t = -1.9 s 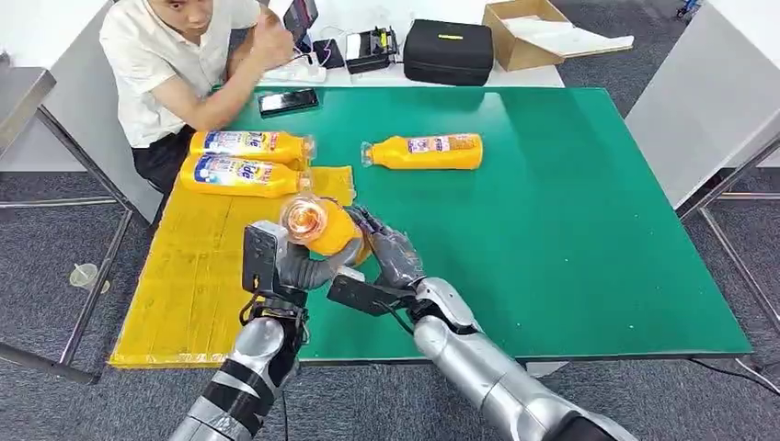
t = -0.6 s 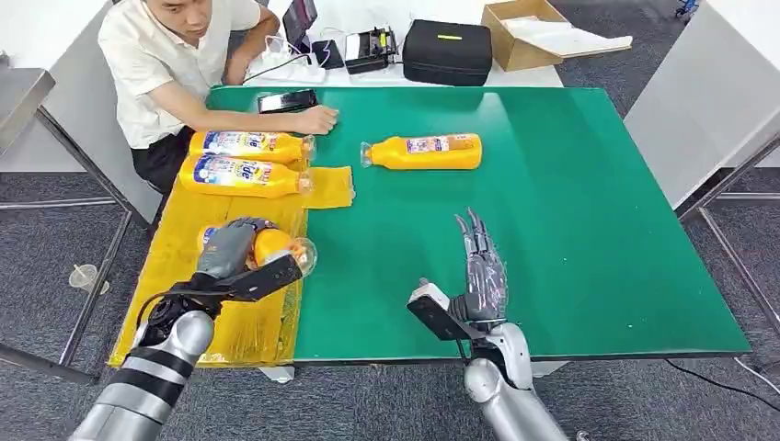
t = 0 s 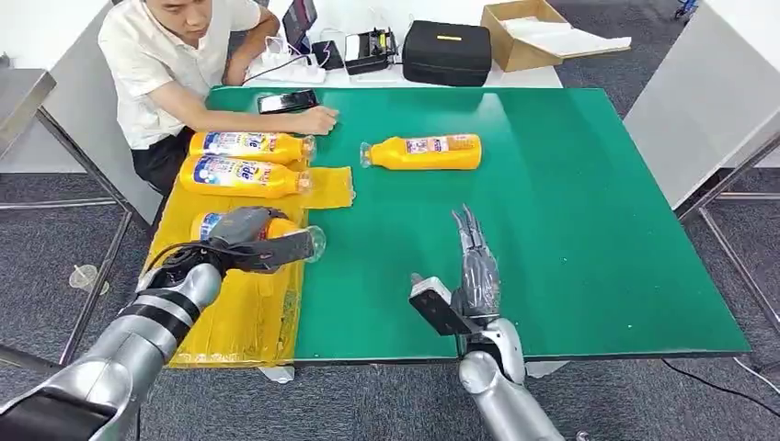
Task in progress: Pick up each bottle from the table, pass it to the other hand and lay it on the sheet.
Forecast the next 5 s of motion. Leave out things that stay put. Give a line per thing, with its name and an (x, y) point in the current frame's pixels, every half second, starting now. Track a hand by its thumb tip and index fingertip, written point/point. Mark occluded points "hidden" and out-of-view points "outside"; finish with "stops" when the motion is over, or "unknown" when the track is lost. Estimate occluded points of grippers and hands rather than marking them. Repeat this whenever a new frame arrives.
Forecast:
orange detergent bottle: (253, 235) (257, 261) (255, 264) (255, 264) (255, 264) (255, 264) (255, 264) (231, 215) (230, 206) stops
orange detergent bottle: (424, 152) (424, 152) (425, 151) (428, 145) (432, 139) (466, 223) (464, 228) (462, 226) (462, 224) (463, 223) (451, 218)
left robot hand: (271, 255)/(283, 213) (279, 288)/(290, 225) (286, 291)/(293, 226) (312, 289)/(305, 216) (338, 288)/(316, 205) (359, 280)/(322, 198) (363, 278)/(326, 196) (370, 281)/(338, 195) (374, 279)/(341, 194) (374, 275)/(340, 192) (371, 275)/(338, 204)
right robot hand: (414, 277)/(452, 212) (409, 277)/(446, 211) (412, 276)/(447, 213) (442, 265)/(476, 208) (472, 254)/(504, 203) (489, 217)/(523, 177) (483, 224)/(511, 186) (478, 236)/(498, 197) (479, 240)/(497, 201) (487, 249)/(499, 212) (481, 259)/(488, 216)
person's hand: (329, 111)/(338, 115) (291, 38)/(300, 45) (314, 71)/(325, 78) (345, 100)/(356, 109) (376, 129)/(387, 139) (398, 211)/(410, 229) (323, 222)/(340, 237) (263, 196)/(255, 227) (291, 80)/(299, 89) (317, 100)/(326, 104) (327, 110)/(335, 115)

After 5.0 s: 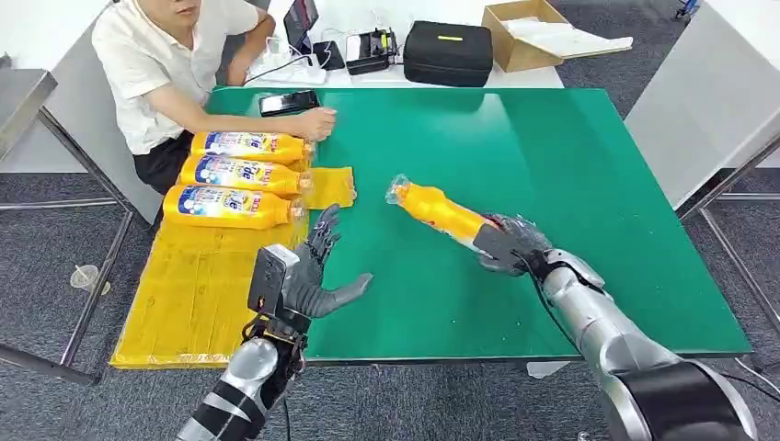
orange detergent bottle: (450, 218) (446, 216) (406, 194) (337, 219) (350, 214) (377, 207) (383, 210) (356, 222) (336, 228) stops
left robot hand: (370, 275)/(338, 206) (370, 278)/(338, 207) (344, 266)/(311, 227) (335, 248)/(299, 209) (329, 242)/(288, 195) (344, 251)/(304, 188) (363, 269)/(320, 200) (365, 262)/(319, 194) (363, 249)/(322, 182) (358, 240)/(324, 180) (357, 235)/(319, 183)
right robot hand: (480, 259)/(486, 216) (477, 259)/(481, 217) (430, 235)/(446, 184) (361, 263)/(376, 204) (359, 257)/(378, 201) (379, 250)/(405, 200) (387, 252)/(412, 204) (372, 266)/(388, 212) (358, 275)/(370, 219) (351, 273)/(368, 216) (341, 277)/(375, 205)

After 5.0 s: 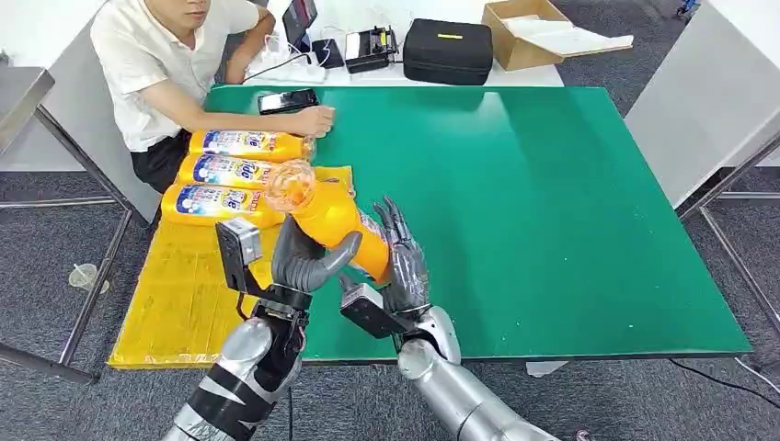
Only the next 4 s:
orange detergent bottle: (336, 223) (328, 219) (267, 207) (258, 226) (263, 239) (262, 246) (262, 251) (267, 256) (271, 259)
left robot hand: (357, 235)/(319, 183) (353, 245)/(310, 194) (275, 231)/(277, 179) (269, 251)/(294, 204) (273, 263)/(300, 219) (274, 269)/(299, 226) (277, 273)/(302, 226) (284, 278)/(311, 223) (288, 280)/(317, 220)
right robot hand: (341, 277)/(375, 205) (375, 279)/(407, 212) (480, 281)/(540, 236) (496, 277)/(542, 232) (495, 276)/(530, 229) (491, 276)/(528, 231) (482, 277)/(527, 233) (471, 280)/(523, 234) (464, 283)/(522, 234)

